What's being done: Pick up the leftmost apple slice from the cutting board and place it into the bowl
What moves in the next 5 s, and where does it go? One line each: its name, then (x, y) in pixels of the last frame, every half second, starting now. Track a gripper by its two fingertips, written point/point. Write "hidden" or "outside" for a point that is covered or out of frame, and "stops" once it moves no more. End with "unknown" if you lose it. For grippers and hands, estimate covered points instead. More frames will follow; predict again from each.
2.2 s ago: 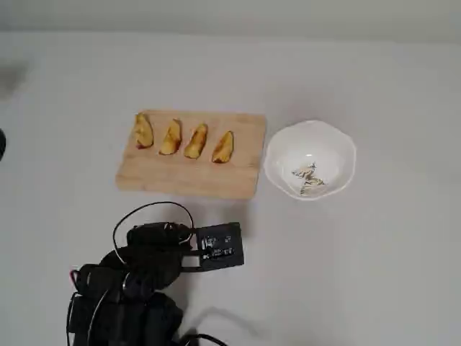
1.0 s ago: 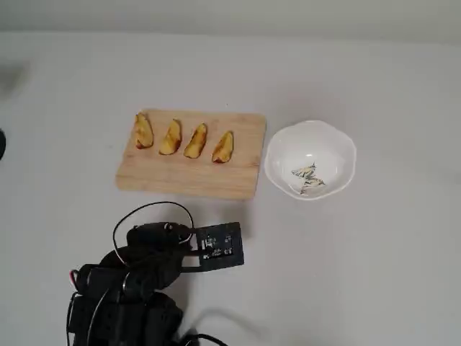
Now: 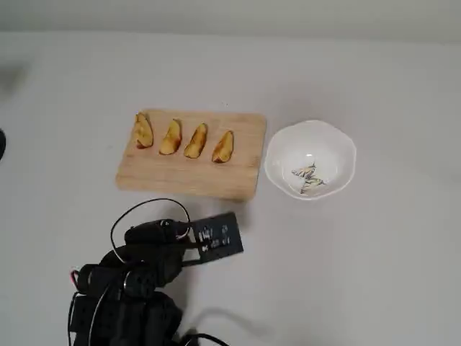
apple slice: (143, 131) (143, 131) (143, 131) (143, 131) (144, 132) (145, 133) (145, 133) (117, 94) (235, 86) (317, 153) (322, 162)
black robot gripper: (179, 239)/(175, 233) (155, 218)/(150, 213) (146, 154)/(135, 144) (146, 137)/(134, 126) (148, 137)/(136, 127) (150, 138)/(138, 128) (152, 138)/(140, 129) (122, 102)/(110, 89) (235, 94)/(230, 78) (315, 162)/(317, 146) (313, 160)/(315, 141)

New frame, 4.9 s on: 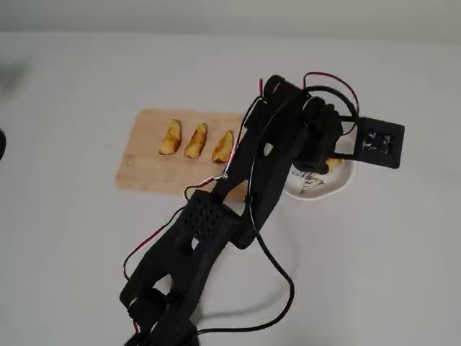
black robot gripper: (319, 171)/(322, 151) (288, 115)/(288, 98) (163, 164)/(160, 150) (37, 213)/(32, 202) (167, 221)/(164, 214) (193, 242)/(192, 236) (194, 243)/(194, 236) (192, 236)/(191, 230) (188, 233)/(186, 226) (186, 235)/(184, 229) (192, 242)/(191, 236)

